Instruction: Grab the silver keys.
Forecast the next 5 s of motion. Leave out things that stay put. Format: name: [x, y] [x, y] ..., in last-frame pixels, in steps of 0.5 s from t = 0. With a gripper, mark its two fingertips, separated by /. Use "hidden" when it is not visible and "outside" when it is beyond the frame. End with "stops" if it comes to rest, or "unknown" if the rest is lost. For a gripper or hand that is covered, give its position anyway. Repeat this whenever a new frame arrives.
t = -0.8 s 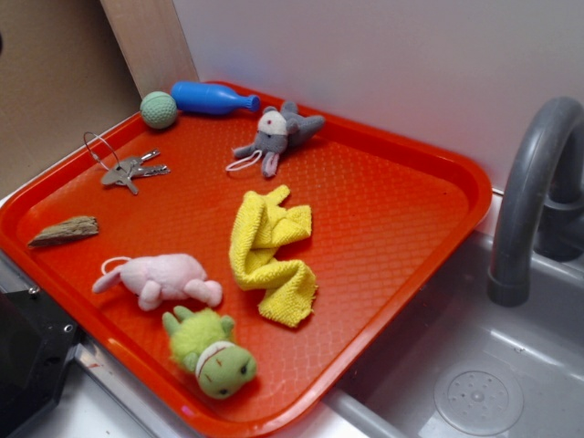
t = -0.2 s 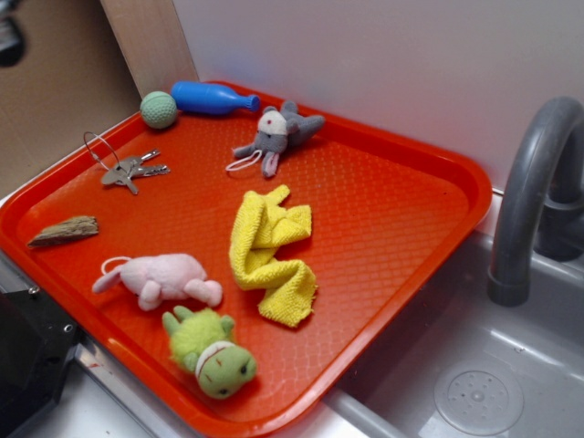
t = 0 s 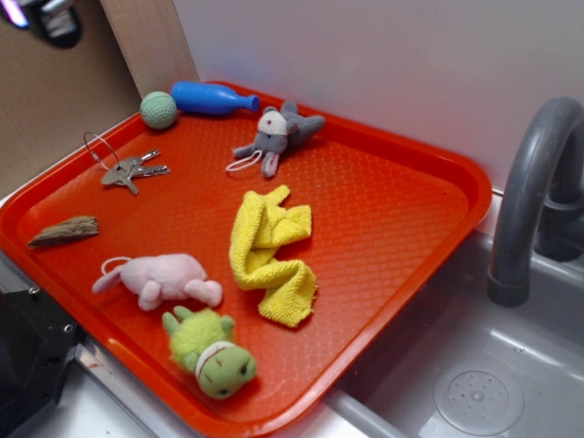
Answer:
silver keys on wire ring: [130, 168] [130, 168] [130, 168] [130, 168] [130, 168] [130, 168] [130, 168] [130, 168] [130, 168] [130, 168] [119, 141]
robot's right gripper: [7, 13]/[44, 25] [58, 11]/[86, 23] [93, 20]/[85, 52] [118, 43]/[89, 80] [118, 43]/[89, 80] [119, 44]/[90, 80] [119, 50]/[77, 94] [120, 106]/[81, 142] [123, 129]/[87, 160] [113, 138]/[94, 154] [93, 81]/[85, 93]

